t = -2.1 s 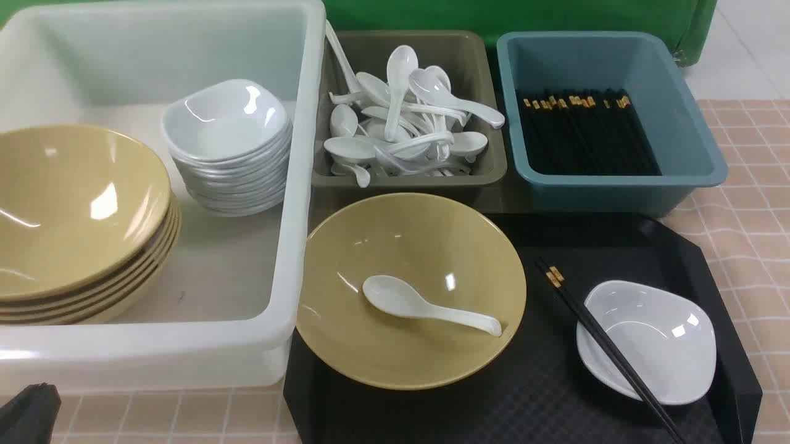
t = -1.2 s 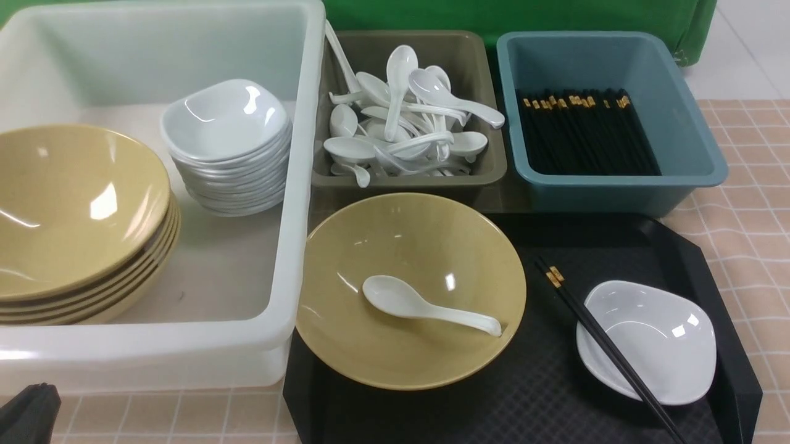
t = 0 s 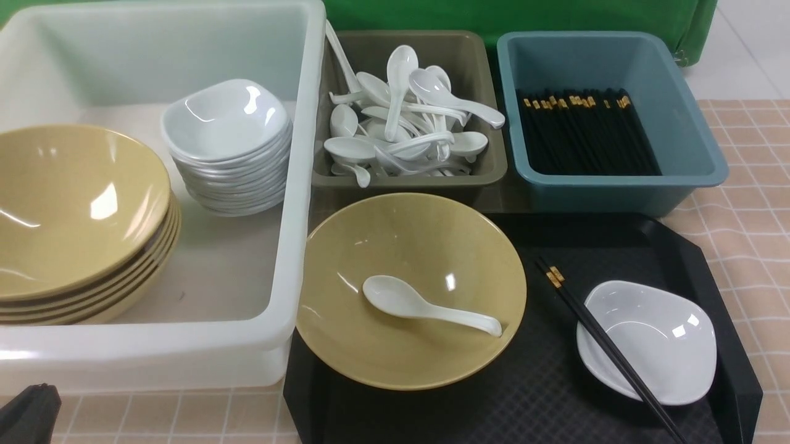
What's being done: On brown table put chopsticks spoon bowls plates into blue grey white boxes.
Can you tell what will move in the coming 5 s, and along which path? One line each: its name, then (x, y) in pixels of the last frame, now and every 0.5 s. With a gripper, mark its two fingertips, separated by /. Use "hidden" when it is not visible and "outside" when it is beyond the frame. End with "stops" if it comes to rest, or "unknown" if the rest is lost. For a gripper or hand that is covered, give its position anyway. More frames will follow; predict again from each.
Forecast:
black chopsticks with gold bands: (614, 354) (614, 354) (614, 354) (614, 354) (614, 354) (617, 355) (626, 358) (628, 302) (624, 149) (619, 97) (611, 118)
robot's left gripper: (48, 398)/(48, 398) (15, 340)/(15, 340) outside (12, 242)/(12, 242) (279, 281)/(279, 281) (359, 320)/(359, 320) (365, 310)/(365, 310) (352, 292)/(352, 292) (414, 96)/(415, 96) (419, 88)/(419, 88) (236, 144)/(236, 144)
robot's right gripper: outside outside outside outside (675, 316)/(680, 312) (606, 369)/(639, 341) (598, 366)/(624, 344) (614, 339)/(625, 329) (579, 95)/(593, 86) (585, 79)/(606, 77) (543, 82)/(578, 61)

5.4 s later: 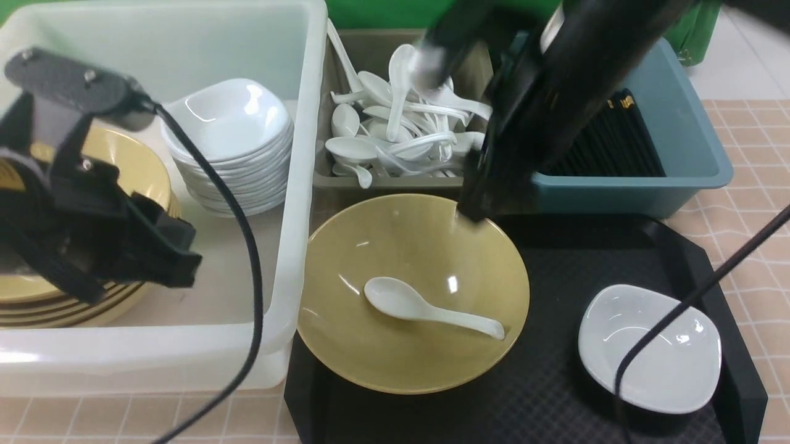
white soup spoon: (428, 306) (429, 307) (431, 309) (410, 124) (408, 87) (438, 99) (456, 100) stops
large tan bowl: (413, 294) (413, 294) (413, 294) (413, 294) (413, 294) (413, 294) (413, 294) (426, 307) (449, 332) (457, 339) (438, 301)
robot's left gripper: (181, 233)/(181, 233) (216, 223)/(216, 223) (215, 218)/(215, 218) (246, 128)/(246, 128) (280, 126)/(280, 127) (319, 129)/(325, 132) (363, 200)/(394, 229) (361, 206)/(393, 234) (393, 246)/(405, 255) (388, 262)/(426, 288) (399, 277)/(401, 279)
robot's right gripper: (470, 198)/(495, 161) (445, 347)/(456, 303) (452, 340)/(459, 309) (428, 171)/(434, 159) (419, 76)/(453, 53) (475, 29)/outside (570, 124)/(588, 107) (576, 149)/(592, 134) stops

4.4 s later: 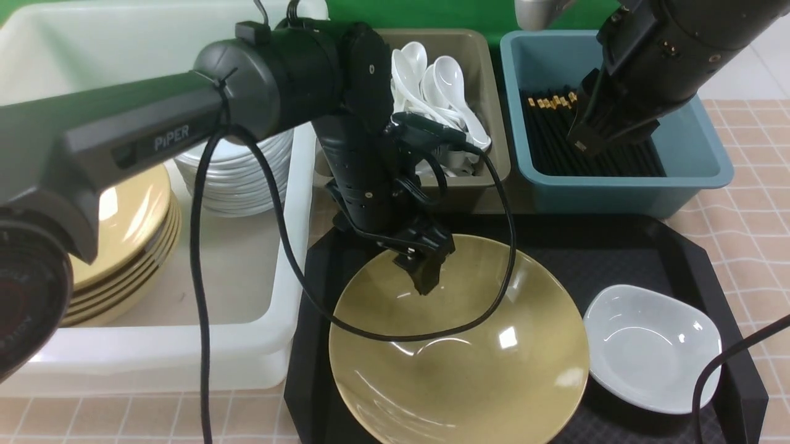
large tan bowl: (459, 344) (441, 306) (333, 211) (55, 157) (39, 195) (46, 201) stops
small white dish: (649, 348) (649, 348) (649, 348) (649, 348) (649, 348) (649, 348) (649, 348) (649, 348) (636, 365) (417, 211) (204, 62)
robot's left gripper: (390, 259)/(426, 283) (398, 284)/(403, 287) (256, 101)/(257, 101) outside outside outside/(4, 7) (469, 236)/(515, 257) (559, 300)/(604, 326) (608, 351)/(617, 359) (401, 55)/(402, 55) (158, 37)/(159, 37)
robot's right gripper: (576, 149)/(593, 132) (577, 149)/(593, 131) (486, 84)/(488, 80) (460, 83)/(462, 79) (462, 85)/(464, 80) (532, 75)/(535, 71) (700, 174)/(705, 170) outside outside (632, 174)/(636, 170) (354, 185)/(356, 180)

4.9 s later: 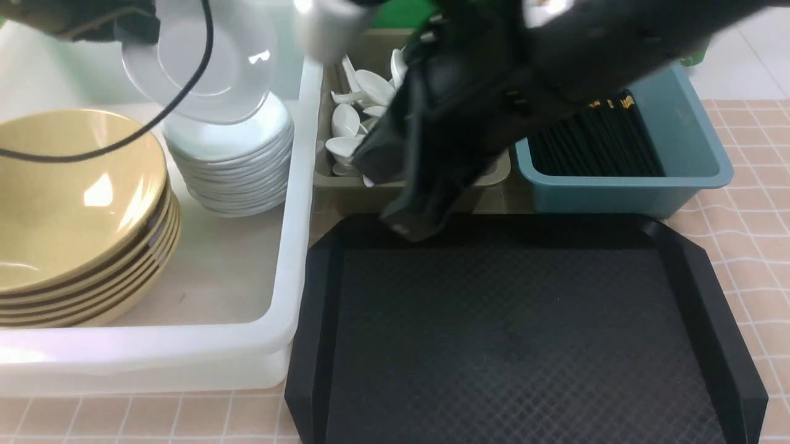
small white dish: (200, 53) (221, 100) (227, 118) stops
robot's left gripper: (156, 30)/(156, 30) (177, 94)/(191, 95) (141, 45)/(190, 53) (96, 98)/(97, 98) (29, 319)/(29, 319) outside outside stops
robot's right gripper: (367, 167)/(370, 161) (384, 199)/(386, 194) (407, 207)/(409, 201) (498, 203)/(501, 196) (604, 194)/(611, 184) (631, 167)/(640, 153) (630, 169)/(641, 153) (776, 225)/(780, 222) outside outside outside

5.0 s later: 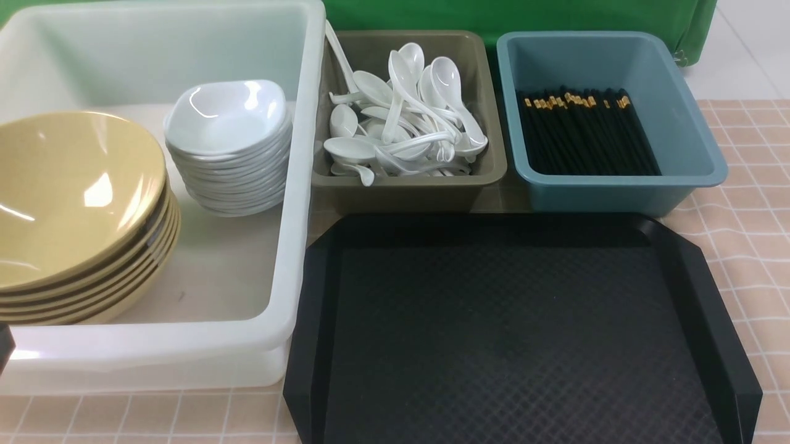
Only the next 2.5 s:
robot's left gripper: outside outside (20, 342)/(20, 342) (42, 397)/(43, 397) stops

